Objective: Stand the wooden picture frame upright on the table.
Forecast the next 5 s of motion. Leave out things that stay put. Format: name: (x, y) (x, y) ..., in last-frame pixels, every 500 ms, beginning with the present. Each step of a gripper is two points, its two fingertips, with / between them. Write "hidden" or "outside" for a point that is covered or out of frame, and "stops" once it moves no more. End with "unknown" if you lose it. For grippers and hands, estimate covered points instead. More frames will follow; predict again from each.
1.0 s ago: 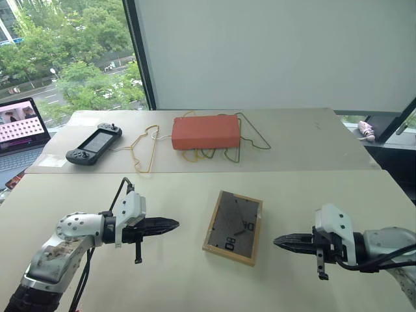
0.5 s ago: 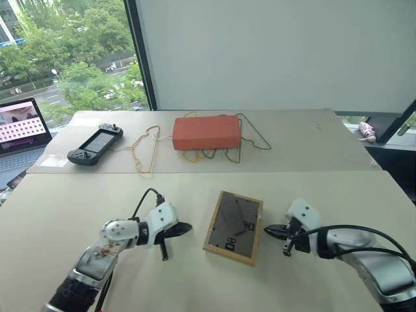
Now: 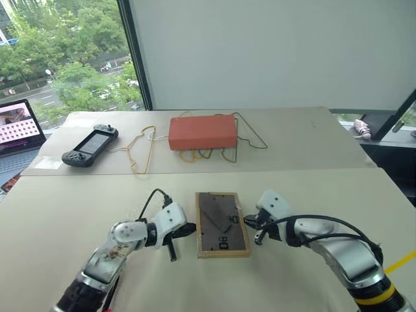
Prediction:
wooden picture frame: (222, 225) (216, 228) (220, 228) (218, 228) (211, 229) (214, 222) (214, 222) (216, 221) (218, 223) (221, 224) (216, 221)
left gripper: (196, 226)/(196, 228) (185, 240)/(185, 242) (164, 217)/(164, 233) (192, 222)/(189, 239) (200, 234)/(194, 252) (202, 231)/(198, 242) (202, 231)/(198, 242) (204, 230)/(200, 241) (206, 232)/(202, 242) (208, 233)/(204, 243) (205, 230)/(201, 241)
right gripper: (244, 218)/(244, 220) (239, 226)/(239, 228) (259, 236)/(259, 237) (244, 244)/(244, 246) (237, 244)/(237, 247) (234, 244)/(234, 246) (239, 203)/(240, 203) (199, 206)/(203, 202) (196, 217)/(202, 207) (216, 218)/(220, 218) (251, 216)/(252, 249)

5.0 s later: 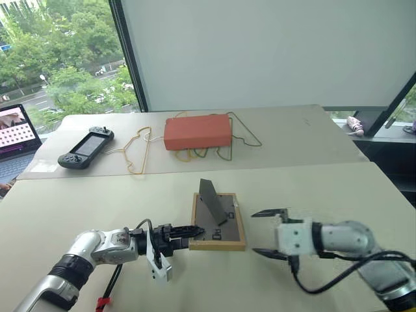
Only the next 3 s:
wooden picture frame: (216, 221) (215, 219) (214, 207) (233, 158) (230, 188) stops
left gripper: (205, 230)/(201, 241) (204, 228)/(200, 240) (195, 205)/(198, 231) (173, 204)/(185, 231) (173, 202)/(186, 228) (162, 204)/(180, 221) (151, 206)/(174, 213)
right gripper: (251, 216)/(252, 249) (220, 222)/(226, 248) (224, 212)/(225, 228) (241, 159)/(245, 148) (243, 176)/(249, 172) (259, 191)/(277, 188) (276, 207)/(304, 204)

